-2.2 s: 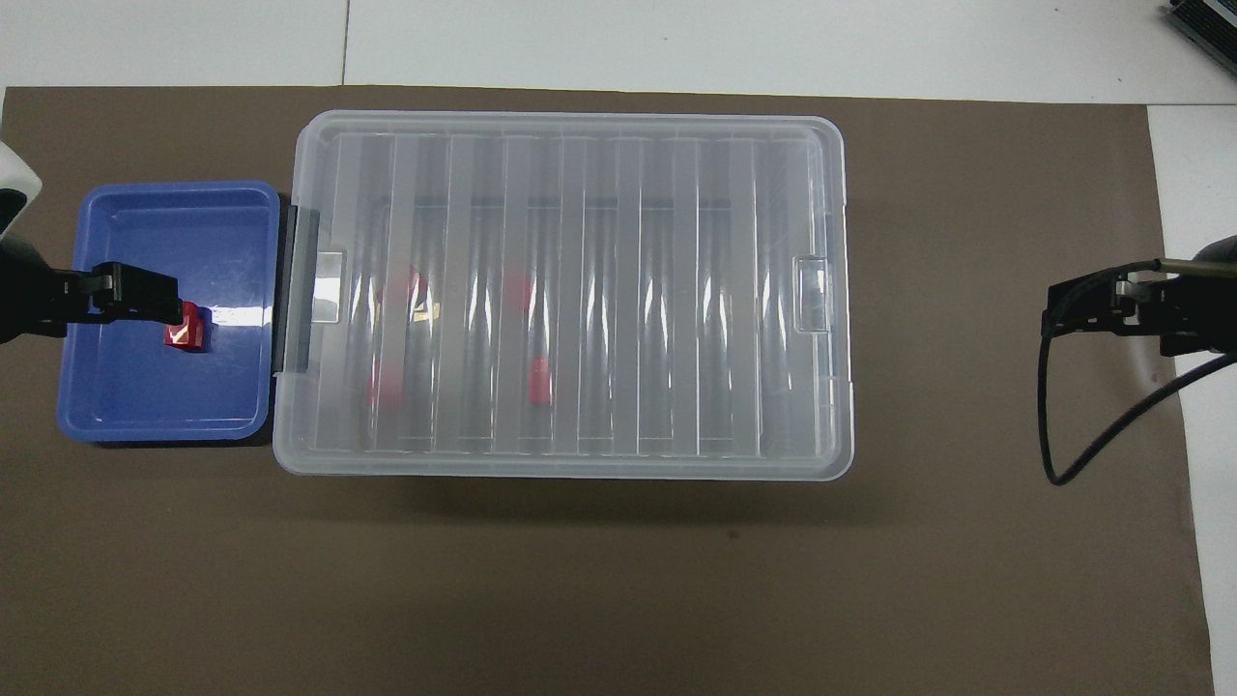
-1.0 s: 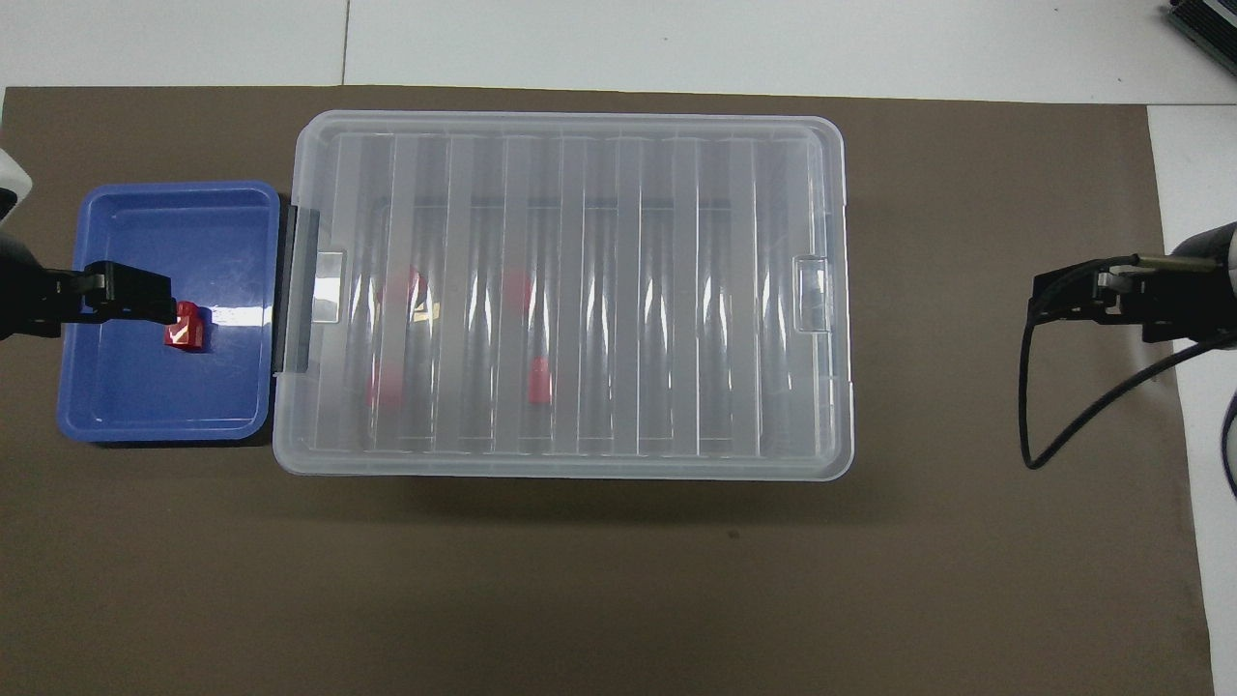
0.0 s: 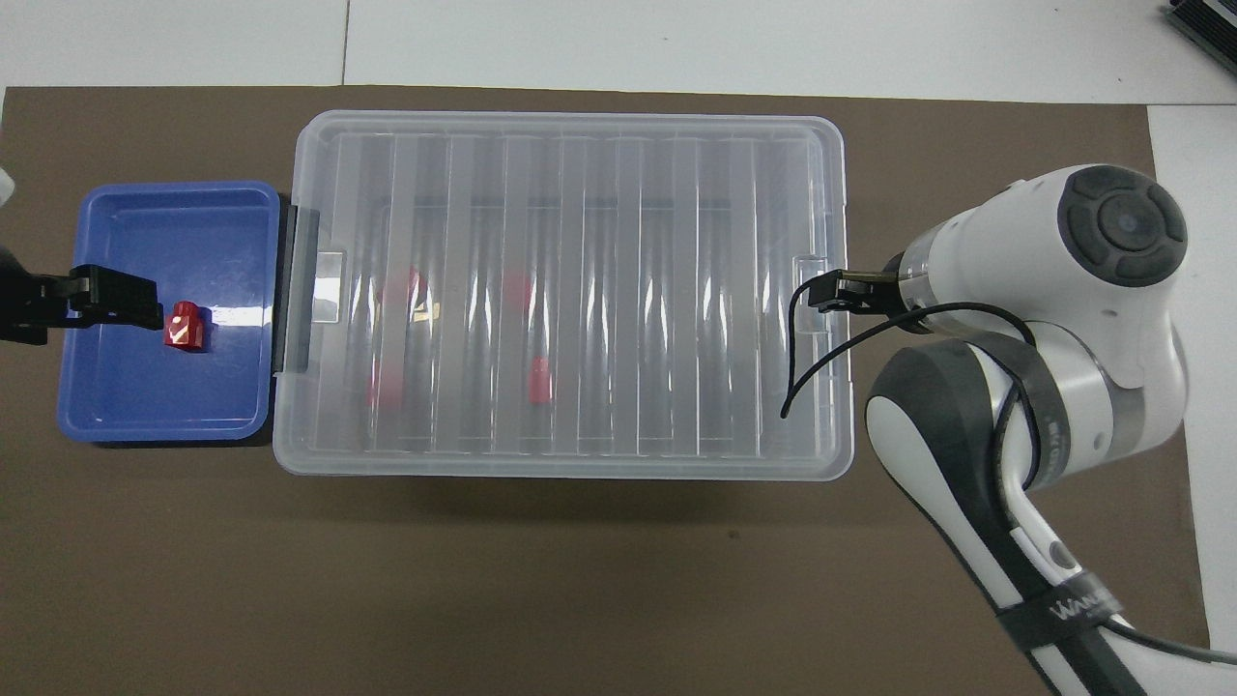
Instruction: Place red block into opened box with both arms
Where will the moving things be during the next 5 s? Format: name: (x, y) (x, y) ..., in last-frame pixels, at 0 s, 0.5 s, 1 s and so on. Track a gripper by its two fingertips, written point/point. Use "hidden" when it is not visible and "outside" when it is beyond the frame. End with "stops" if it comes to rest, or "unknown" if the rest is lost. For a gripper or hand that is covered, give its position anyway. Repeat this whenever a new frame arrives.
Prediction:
clear plastic lid: (566, 294) (577, 294) (624, 294) (707, 295) (763, 297) (789, 298) stops
red block: (184, 327) (184, 327) (184, 327) (184, 327) (179, 327) (172, 325) (187, 296) (275, 274) (395, 297) (432, 324) (442, 335)
robot's left gripper: (150, 314)/(39, 329) (147, 292)/(43, 302) (151, 270)/(67, 267) (217, 299)/(148, 297) (187, 318)/(126, 314) (183, 328)/(158, 326) (165, 288)/(137, 291) (292, 261)/(263, 275) (425, 270)/(398, 284) (443, 319)/(419, 329) (457, 332)/(434, 341)
robot's right gripper: (904, 311)/(824, 301) (912, 323)/(831, 318) (990, 307)/(910, 316) (1053, 300)/(975, 319) (1105, 298)/(1028, 326) (1118, 295)/(1042, 325) (1096, 307)/(1005, 317) (1082, 308)/(982, 294) (1131, 297)/(1023, 277) (1124, 306)/(1018, 287) (1125, 312)/(1020, 292)

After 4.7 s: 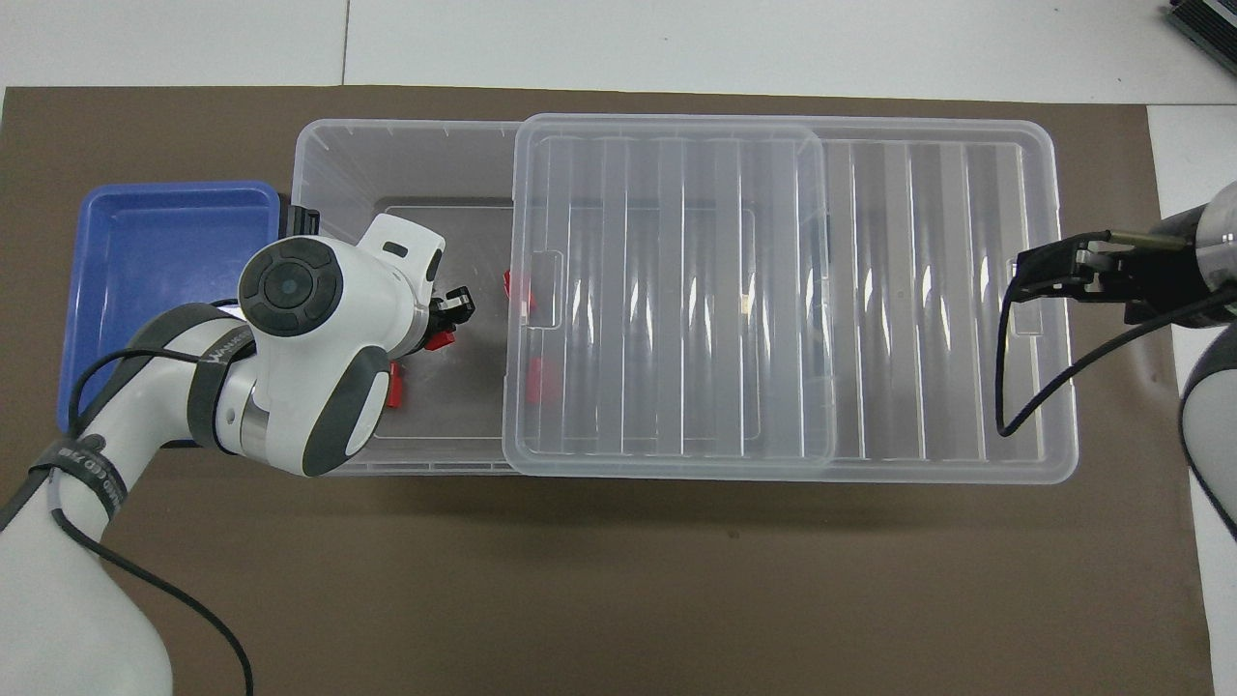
clear plastic lid: (789, 298) (789, 298) (789, 298) (789, 298) (789, 298) (789, 298) (789, 298) (778, 297) (716, 294) (656, 295) (612, 296)
robot's left gripper: (451, 328)/(427, 337) (456, 330)/(433, 338) (455, 328)/(428, 338) (439, 306)/(392, 325) (260, 281)/(190, 296) (150, 323)/(31, 329) (165, 362)/(49, 367) (135, 381)/(23, 381) (90, 381)/outside (33, 371)/outside (34, 363)/outside
robot's right gripper: (1124, 310)/(1018, 290) (1127, 312)/(1021, 292) (1127, 314)/(1021, 294) (1128, 315)/(1022, 295) (1132, 314)/(1044, 297) (1137, 306)/(1135, 306) (1117, 314)/(1116, 314) (1069, 304)/(1068, 304) (995, 292)/(995, 292) (930, 296)/(929, 297) (887, 304)/(886, 304)

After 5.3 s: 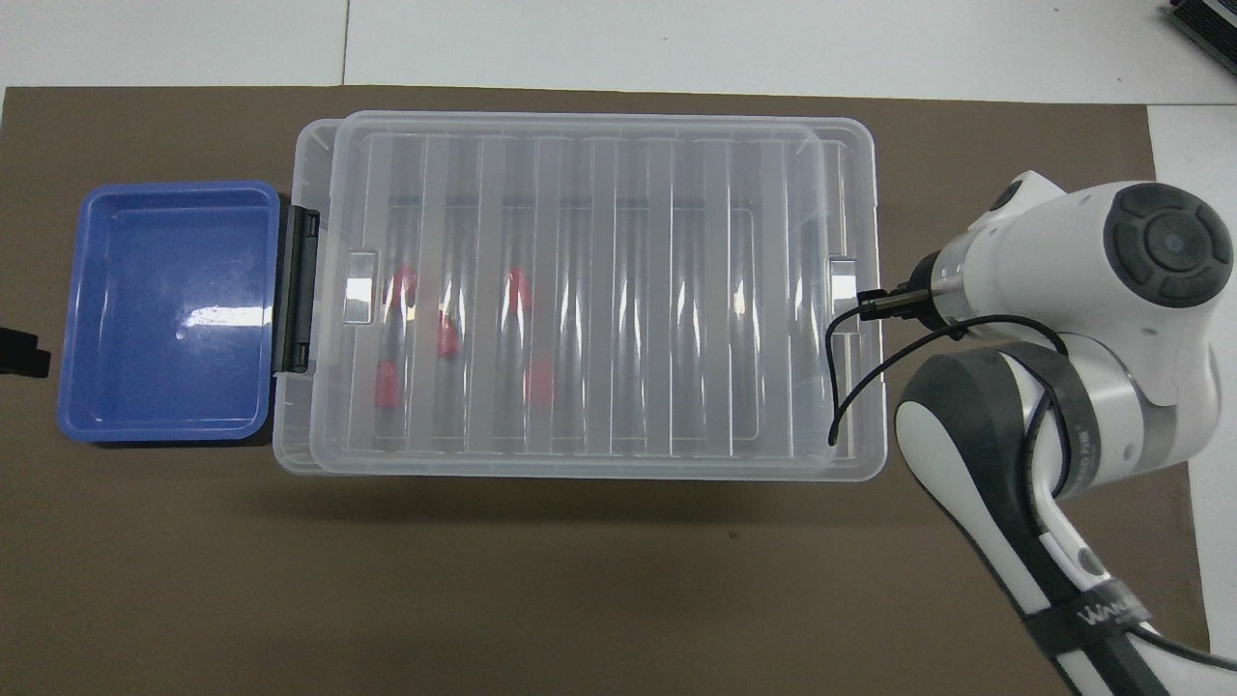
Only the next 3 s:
clear plastic lid: (601, 296) (581, 296) stops
robot's left gripper: (32, 362)/outside (42, 364)/outside (73, 352)/outside (65, 346)/outside stops
robot's right gripper: (884, 304)/(884, 304) (862, 303)/(861, 303) (863, 299)/(862, 299) (957, 304)/(941, 304) (1083, 327)/(991, 317) (1169, 309)/(1054, 296) (1163, 326)/(1050, 313)

